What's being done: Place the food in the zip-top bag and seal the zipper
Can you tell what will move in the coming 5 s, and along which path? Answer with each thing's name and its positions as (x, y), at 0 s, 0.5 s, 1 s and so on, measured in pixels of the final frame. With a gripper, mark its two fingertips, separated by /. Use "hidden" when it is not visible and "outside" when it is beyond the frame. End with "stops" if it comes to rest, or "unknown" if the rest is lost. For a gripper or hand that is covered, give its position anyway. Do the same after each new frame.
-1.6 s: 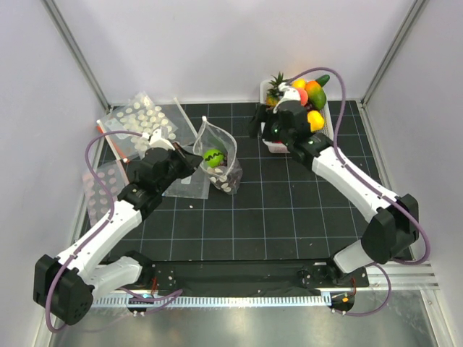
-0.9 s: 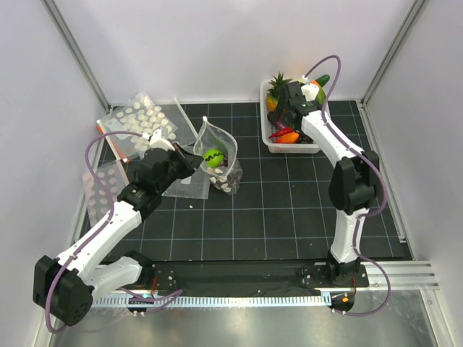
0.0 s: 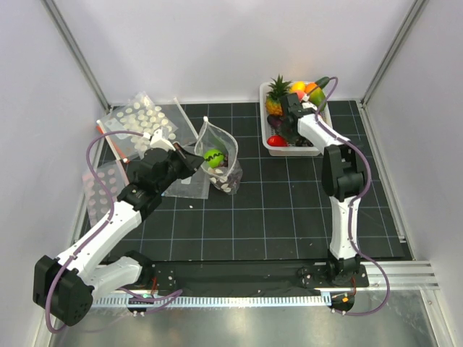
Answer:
red-orange toy mango: (280, 142) (284, 143) (284, 143) (279, 143) (284, 138) (290, 124) (252, 138) (228, 159) (223, 158) (219, 157) (218, 158)
yellow toy pear: hidden hidden (312, 133) (311, 138) (312, 142) (313, 145) (314, 144) (315, 143) (315, 143) hidden hidden
robot's left gripper: (203, 157)/(203, 157) (209, 159)/(209, 159) (209, 159)/(209, 159) (210, 159)/(210, 159) (210, 160)/(210, 160) (210, 160)/(210, 160) (216, 161)/(216, 161) (214, 160)/(214, 160) (212, 159)/(212, 159) (208, 157)/(208, 157) (208, 157)/(208, 157)
robot's right gripper: (281, 136)/(288, 141) (287, 111)/(306, 123) (278, 131)/(294, 145) (275, 138)/(289, 152) (276, 138)/(286, 147) (287, 112)/(298, 122) (236, 118)/(250, 122) (216, 144)/(230, 143) (209, 145)/(231, 142) (248, 121)/(268, 122) (297, 122)/(319, 133)

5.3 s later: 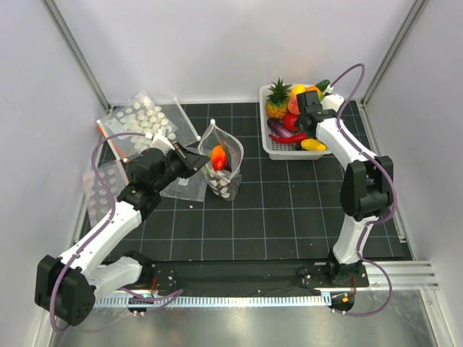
red-orange toy mango: (218, 158) (218, 158) (218, 158) (218, 158) (218, 158) (215, 157) (210, 154) (209, 155) (211, 157) (204, 162) (202, 164)
yellow toy pear: (314, 144) (312, 144) (309, 141) (281, 133) (229, 142) (220, 159) (221, 163) (224, 164) (229, 163) (221, 165) (218, 166)
robot's right gripper: (306, 127)/(326, 139) (308, 135)/(327, 147) (311, 135)/(324, 145) (278, 118)/(294, 126) (224, 134)/(241, 133) (208, 146)/(232, 140) (230, 144)/(249, 142) (242, 149)/(244, 149) (254, 138)/(254, 138) (243, 140)/(262, 138) (286, 122)/(308, 128)

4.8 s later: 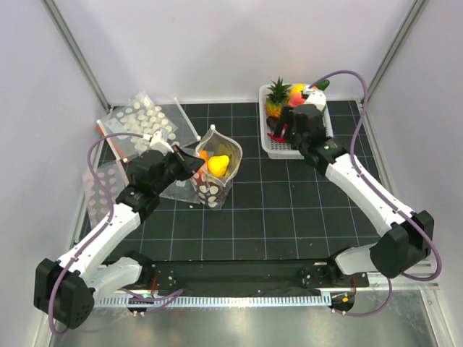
red-orange toy mango: (202, 164) (202, 164) (202, 164) (202, 164) (202, 164) (202, 164) (202, 164) (200, 166) (200, 167) (202, 167) (211, 163)
yellow toy pear: (218, 166) (218, 166) (218, 166) (218, 166) (218, 166) (218, 166) (218, 166) (218, 167) (220, 166) (223, 167) (231, 173)
black toy grape bunch: hidden (300, 145) (298, 144) (305, 146) (298, 139) (267, 132) (232, 144) (212, 156) (210, 161) (213, 163) (222, 166)
robot's right gripper: (278, 126)/(298, 130) (288, 134)/(311, 140) (292, 146)/(310, 150) (302, 144)/(309, 147) (289, 128)/(297, 130) (273, 134)/(280, 135) (237, 148)/(241, 143) (210, 159)/(216, 153) (208, 159)/(229, 146) (223, 145)/(244, 140) (245, 160)/(246, 160)

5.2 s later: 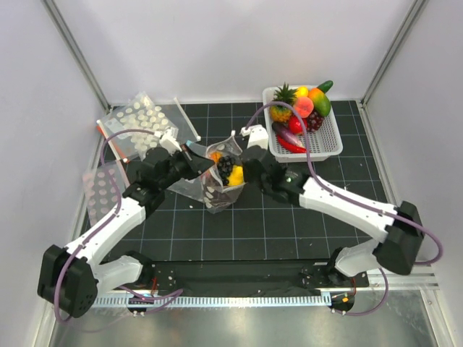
clear polka-dot zip-top bag: (224, 173) (260, 195) (270, 204) (272, 204) (269, 201) (260, 193) (257, 188) (256, 187) (254, 187) (247, 192) (243, 197)
red-orange toy mango: (215, 161) (258, 167) hidden (279, 189) (275, 186) (264, 178) (258, 174) (256, 174) (253, 175) (249, 178) (245, 182)
yellow toy pear: (234, 176) hidden (272, 217) (273, 217) (272, 215) (270, 208) (267, 201) (267, 200) (266, 201) (265, 202) (260, 206)
black toy grape bunch: (225, 168) hidden (268, 206) (272, 204) (268, 200) (257, 191) (250, 186) (248, 186) (247, 187) (243, 192) (241, 198)
small green toy watermelon: hidden (272, 181) hidden (285, 197) (285, 197) hidden hidden hidden hidden hidden hidden
robot's left gripper: (213, 161)/(213, 161) (231, 165)/(232, 165) (230, 168)/(240, 170) (251, 178)/(267, 194) (262, 188)/(262, 188) (237, 175)/(237, 175) (232, 169)/(232, 169) (231, 169)/(231, 169) (223, 164)/(234, 172) (222, 162)/(236, 175) (239, 174)/(248, 188)
robot's right gripper: (246, 165)/(247, 165) (224, 175)/(248, 168) (245, 162)/(271, 157) (287, 145)/(309, 151) (288, 146)/(309, 152) (290, 152)/(306, 155) (272, 160)/(291, 158) (265, 163)/(276, 160) (269, 163)/(269, 163) (252, 172)/(252, 172) (249, 173)/(249, 173)

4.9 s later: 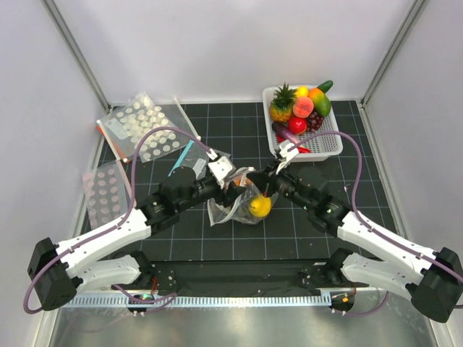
clear polka-dot zip-top bag: (242, 197) (244, 196) (248, 197) (246, 202) (245, 202) (246, 203) (246, 205) (251, 197) (254, 193) stops
red-orange toy mango: (245, 182) (245, 181) (250, 181) (248, 184) (244, 184) (244, 184) (243, 184) (255, 181) (261, 179) stops
black toy grape bunch: (240, 198) (242, 198) (244, 200) (243, 201) (242, 203) (243, 206) (242, 208) (246, 198) (250, 193) stops
small green toy watermelon: hidden hidden hidden (274, 194) hidden hidden (260, 194) (273, 193) (282, 195) stops
robot's left gripper: (237, 173)/(247, 187) (241, 175)/(251, 191) (252, 184)/(252, 184) (246, 186)/(246, 186) (243, 185)/(243, 185) (245, 187)/(245, 187) (247, 191)/(247, 191) (242, 177)/(249, 192) (249, 158)/(257, 173) (261, 157)/(266, 170) (270, 165)/(271, 166)
robot's right gripper: (248, 174)/(248, 174) (253, 171)/(253, 170) (256, 171)/(256, 171) (254, 174)/(272, 162) (258, 174)/(272, 163) (251, 178)/(261, 167) (252, 173)/(252, 173) (265, 169)/(265, 168) stops

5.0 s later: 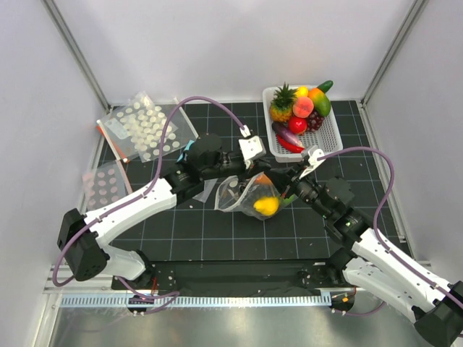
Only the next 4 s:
clear polka-dot zip-top bag: (255, 193) (257, 193) (269, 189) (286, 187) (300, 189) (287, 185) (281, 183) stops
red-orange toy mango: (261, 179) (263, 179) (276, 176) (295, 175) (312, 178) (299, 175) (294, 174) stops
yellow toy pear: (266, 206) (266, 206) (273, 202) (286, 198) (302, 201) (289, 197) (285, 196) stops
black toy grape bunch: (252, 192) (254, 192) (265, 189) (277, 185) (290, 186) (277, 183) (272, 181) stops
small green toy watermelon: (285, 196) (286, 196) (293, 195) (303, 194) (319, 200) (306, 197) (300, 195) stops
robot's left gripper: (271, 165)/(271, 166) (270, 167)/(271, 167) (266, 170)/(266, 171) (264, 173)/(264, 173) (259, 175)/(259, 175) (246, 167)/(247, 168) (207, 147)/(233, 159) (180, 168)/(206, 172) (178, 175)/(204, 178)
robot's right gripper: (266, 170)/(266, 170) (270, 168)/(270, 168) (290, 162)/(290, 162) (326, 164)/(327, 164) (341, 167)/(341, 167) (323, 162)/(331, 166) (319, 148)/(344, 163) (340, 154)/(360, 173) (340, 158)/(359, 179)

